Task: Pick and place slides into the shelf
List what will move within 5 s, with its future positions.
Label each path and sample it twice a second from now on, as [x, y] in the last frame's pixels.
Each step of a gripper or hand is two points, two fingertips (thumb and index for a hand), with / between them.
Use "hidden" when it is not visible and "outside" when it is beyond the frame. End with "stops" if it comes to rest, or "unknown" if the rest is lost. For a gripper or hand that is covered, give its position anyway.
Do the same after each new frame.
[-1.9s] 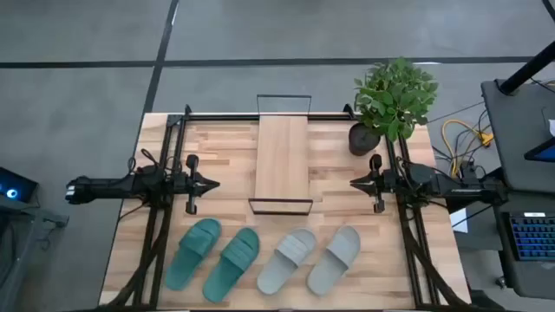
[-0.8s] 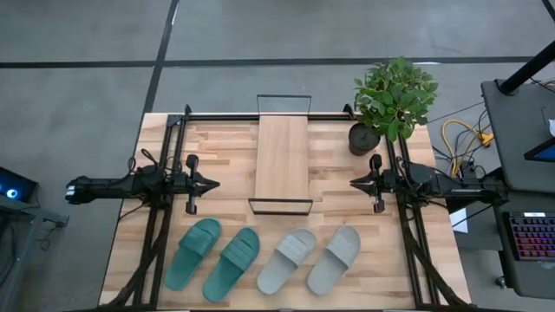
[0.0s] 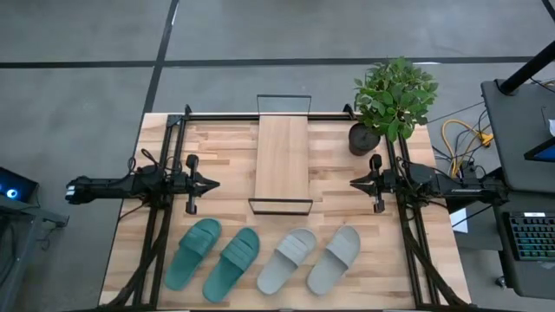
robot's left gripper: [221, 186]/[221, 186] [221, 186]/[221, 186] [221, 186]/[221, 186] [221, 186]/[221, 186] [221, 186]/[221, 186] [221, 186]/[221, 186] [221, 186]/[221, 186] [221, 186]/[221, 186] [207, 180]/[207, 181] [215, 176]/[214, 190] [215, 175]/[214, 190]
robot's right gripper: [350, 184]/[349, 182] [350, 184]/[349, 182] [350, 184]/[349, 182] [350, 184]/[349, 182] [350, 184]/[349, 182] [350, 184]/[349, 182] [350, 184]/[349, 182] [350, 182]/[350, 181] [366, 186]/[366, 185] [365, 186]/[363, 176] [350, 200]/[345, 189]

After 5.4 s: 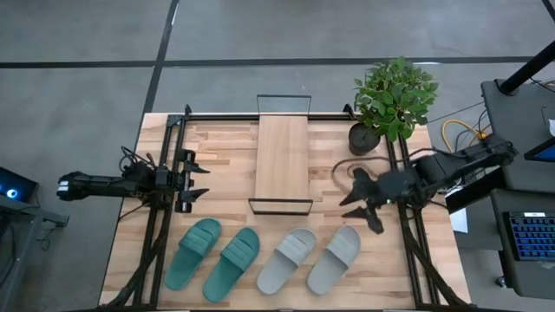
light grey slide sandal: [334, 260] [334, 260] [334, 260] [334, 260] [334, 260] [335, 259] [336, 257] [338, 256] [339, 255] [341, 255] [329, 219]
robot's right gripper: [342, 217]/[340, 208] [347, 241]/[349, 232] [333, 259]/[337, 251] [342, 260]/[345, 252] [336, 259]/[338, 252] [343, 251]/[345, 244] [347, 241]/[348, 239] [348, 241]/[348, 241] [343, 234]/[343, 234] [339, 227]/[339, 227] [331, 195]/[331, 195]

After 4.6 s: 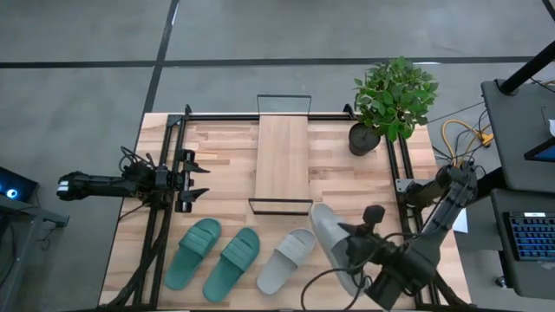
light grey slide sandal: [339, 250] [326, 211] [313, 173] [298, 156] [294, 166] [294, 175] [296, 178] [296, 178] [296, 182] [297, 181] [296, 172]
robot's left gripper: [215, 175]/[214, 190] [215, 174]/[214, 189] [215, 174]/[215, 189] [216, 175]/[215, 190] [223, 164]/[227, 178] [247, 159]/[249, 171] [255, 152]/[258, 163] [260, 163]/[261, 174] [264, 161]/[266, 172] [273, 164]/[274, 169] [270, 157]/[270, 158]
robot's right gripper: [338, 223]/[338, 223] [329, 187]/[329, 186] [324, 148]/[324, 148] [304, 131]/[304, 130] [288, 145]/[288, 145] [278, 158]/[278, 158] [282, 158]/[282, 158] [283, 159]/[282, 159] [281, 165]/[281, 165] [281, 165]/[281, 165] [281, 159]/[280, 156]

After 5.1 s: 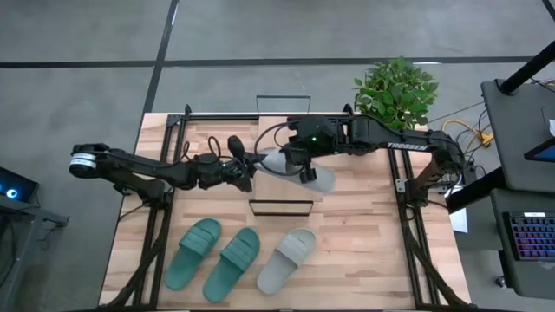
light grey slide sandal: [296, 170] [287, 155] [276, 128] [277, 124] [279, 122] [280, 122] [279, 122] [277, 121] [275, 125] stops
robot's left gripper: [268, 154]/[268, 155] [260, 145]/[260, 146] [247, 129]/[247, 130] [246, 126]/[246, 127] [250, 123]/[250, 123] [251, 120]/[251, 121] [249, 118]/[249, 118] [252, 120]/[252, 120] [249, 117]/[247, 119] [245, 117]/[242, 123] [243, 114]/[239, 121]
robot's right gripper: [281, 155]/[281, 152] [288, 149]/[287, 143] [297, 144]/[298, 138] [299, 147]/[299, 142] [300, 150]/[300, 145] stops

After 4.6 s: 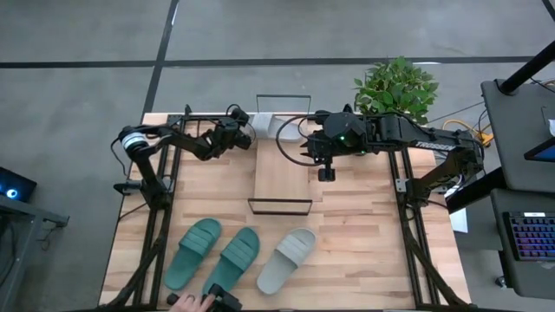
hand on the right: outside outside outside outside outside outside outside [317, 310]/[310, 307] [307, 307]/[297, 292] [303, 304]/[290, 289] [300, 301]/[288, 285]
robot's left gripper: [245, 116]/[242, 122] [239, 115]/[235, 122] [225, 105]/[224, 113] [227, 112]/[231, 119] [233, 141]/[233, 142] stops
robot's right gripper: [302, 153]/[302, 148] [302, 153]/[302, 148] [303, 154]/[303, 149] [300, 156]/[300, 150] [293, 146]/[293, 141] [288, 137]/[288, 132] [286, 129]/[284, 120] [276, 118]/[275, 111] [273, 122]/[271, 117] [271, 126]/[270, 122] [268, 123]/[267, 120]

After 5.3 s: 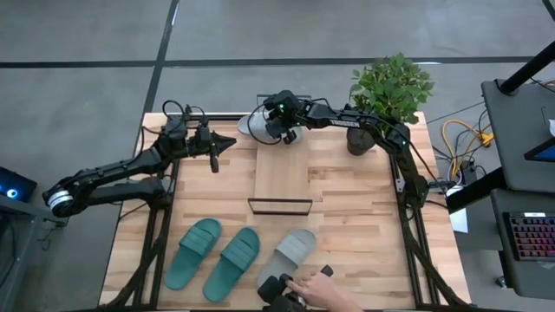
hand on the right: [299, 299]/[287, 283] [299, 298]/[286, 283] [300, 295]/[287, 281] [303, 292]/[289, 279] [305, 289]/[291, 276] [307, 287]/[292, 274] [308, 287]/[292, 273] [313, 287]/[298, 271] [324, 302]/[313, 286] outside outside
robot's right gripper: [269, 123]/[267, 120] [268, 120]/[268, 120] [267, 120]/[267, 120] [269, 117]/[269, 117] [272, 116]/[272, 116] [273, 116]/[273, 116] [275, 119]/[274, 118] [280, 117]/[276, 112] [286, 111]/[283, 105] [288, 107]/[287, 100] [295, 129]/[294, 121]

